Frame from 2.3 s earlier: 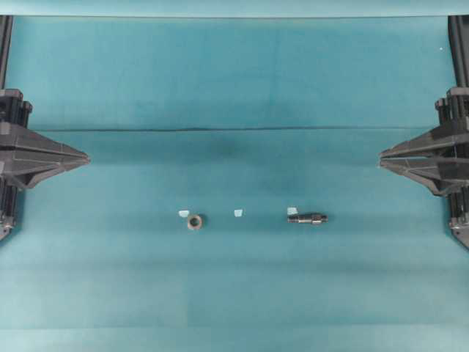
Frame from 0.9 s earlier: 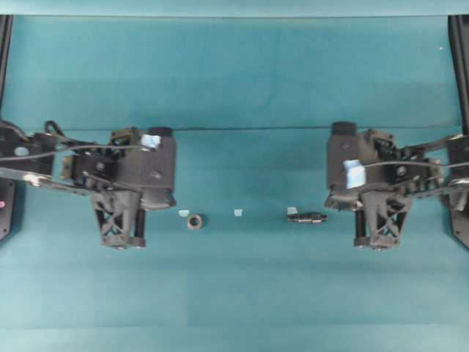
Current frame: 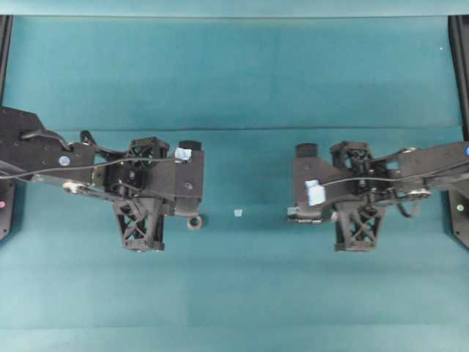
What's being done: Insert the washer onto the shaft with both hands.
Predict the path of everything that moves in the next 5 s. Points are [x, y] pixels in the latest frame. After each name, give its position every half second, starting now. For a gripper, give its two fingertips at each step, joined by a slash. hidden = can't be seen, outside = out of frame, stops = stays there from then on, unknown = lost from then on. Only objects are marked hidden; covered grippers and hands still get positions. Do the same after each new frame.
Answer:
robot's left gripper: [188, 208]/[188, 209] [188, 190]/[188, 236] [190, 192]/[189, 236] [189, 193]/[190, 236] [198, 201]/[198, 243] [202, 201]/[203, 243] [203, 202]/[204, 243] [205, 202]/[206, 243] [205, 202]/[206, 243] [205, 202]/[206, 243] [206, 214]/[206, 230]
robot's right gripper: [322, 210]/[322, 207] [316, 235]/[314, 186] [313, 230]/[316, 185] [318, 233]/[319, 188] [313, 238]/[313, 193] [315, 238]/[314, 193] [315, 238]/[315, 194] [318, 238]/[318, 194] [322, 238]/[321, 195] [322, 238]/[321, 195] [320, 224]/[320, 207]

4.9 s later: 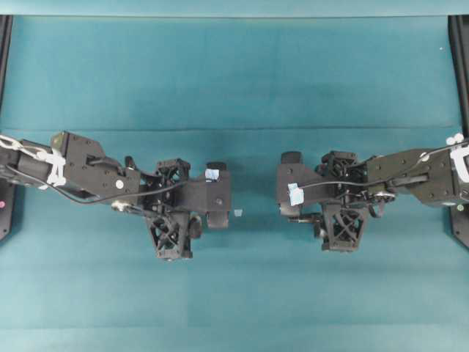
metal ring washer: [194, 221] [195, 219] [195, 219] [195, 219] [194, 220] [193, 220] [198, 216] [208, 217] [217, 218] [227, 219] [238, 221]
dark threaded metal shaft: [307, 219] [307, 217] [307, 216] [307, 217] [306, 219] [303, 221] [292, 224] [286, 229] [279, 233] [275, 236] [272, 235]
robot's left gripper: [205, 209]/[206, 235] [205, 215]/[205, 231] [204, 215]/[205, 231] [205, 216]/[205, 232] [204, 216]/[205, 232] [205, 215]/[205, 231] [209, 209]/[209, 226] [208, 199]/[207, 218] [212, 200]/[211, 218] [235, 209]/[234, 228] [244, 211]/[244, 229]
robot's right gripper: [321, 227]/[320, 205] [320, 220]/[320, 215] [319, 222]/[319, 218] [319, 224]/[319, 220] [319, 226]/[319, 221] [313, 230]/[313, 225] [304, 227]/[304, 223] [302, 232]/[302, 227] [296, 240]/[296, 235] [286, 243]/[286, 239] [284, 243]/[284, 238]

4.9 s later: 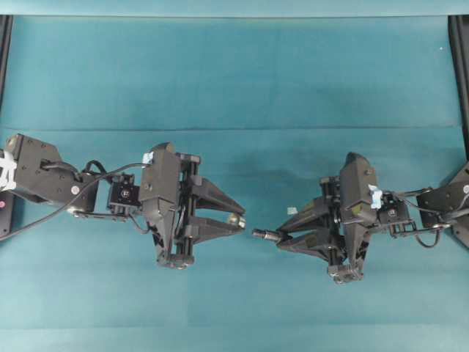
metal ring washer: [236, 221] [244, 224] [249, 226] [254, 228] [259, 229] [260, 229] [262, 230] [266, 232] stops
robot's left gripper: [244, 211]/[243, 229] [251, 213]/[250, 232] [256, 215]/[256, 234] [261, 217]/[261, 236] [267, 218]/[266, 236] [267, 217]/[266, 236] [268, 220]/[267, 238] [278, 224]/[277, 239] [280, 229]/[280, 230] [265, 221]/[265, 222] [212, 221]/[212, 222]
robot's right gripper: [284, 243]/[284, 238] [282, 243]/[282, 238] [281, 241]/[281, 237] [278, 240]/[278, 235] [277, 242]/[277, 237] [277, 238]/[276, 233] [277, 238]/[277, 233] [274, 239]/[274, 234] [273, 238]/[273, 233] [276, 240]/[276, 235] [276, 240]/[276, 235]

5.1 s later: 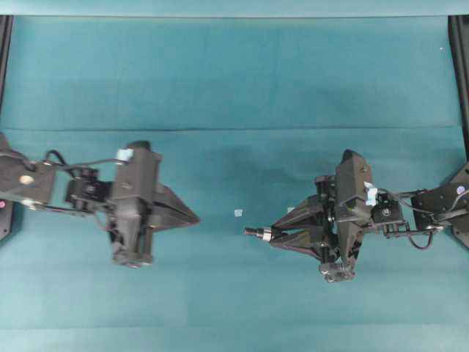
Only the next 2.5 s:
robot's left gripper: [203, 221]/[203, 221] [180, 217]/[180, 218] [178, 218]/[178, 218] [175, 216]/[175, 221] stops

